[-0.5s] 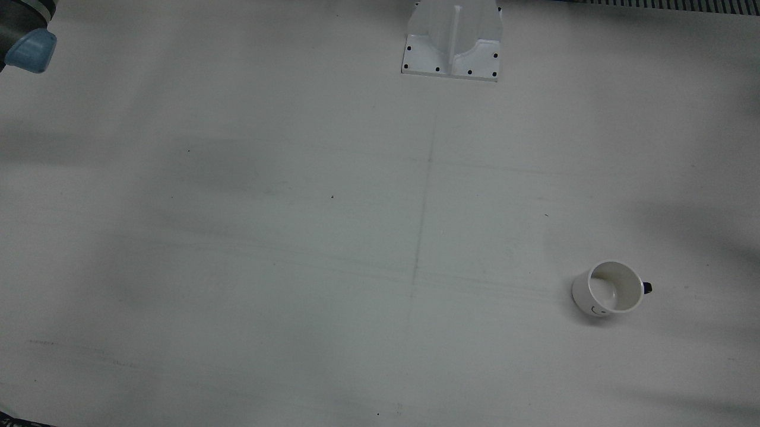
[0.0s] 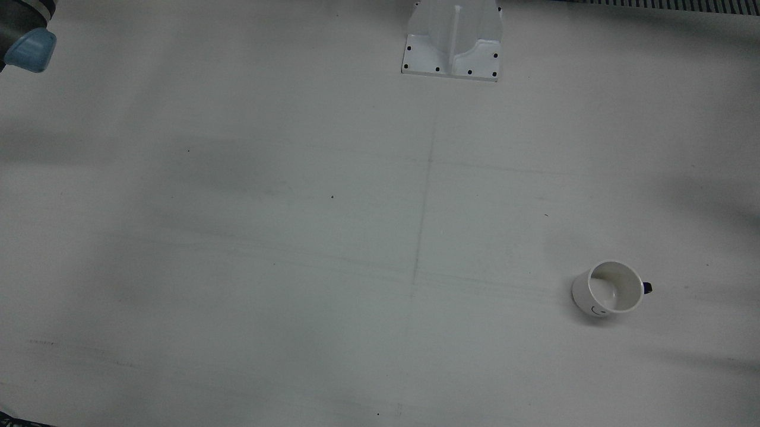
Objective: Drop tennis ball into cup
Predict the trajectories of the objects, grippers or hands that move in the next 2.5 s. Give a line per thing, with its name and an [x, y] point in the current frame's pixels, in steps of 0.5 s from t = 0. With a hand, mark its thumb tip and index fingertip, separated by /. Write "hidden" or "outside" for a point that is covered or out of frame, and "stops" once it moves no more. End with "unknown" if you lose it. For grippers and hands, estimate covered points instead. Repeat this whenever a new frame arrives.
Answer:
yellow tennis ball: hidden hidden [678, 266] [646, 262] [628, 266] [613, 285]
five-fingered robot hand: outside outside [643, 207]/[624, 311] [614, 209]/[591, 309] [601, 224]/[578, 316] [608, 229]/[587, 330]

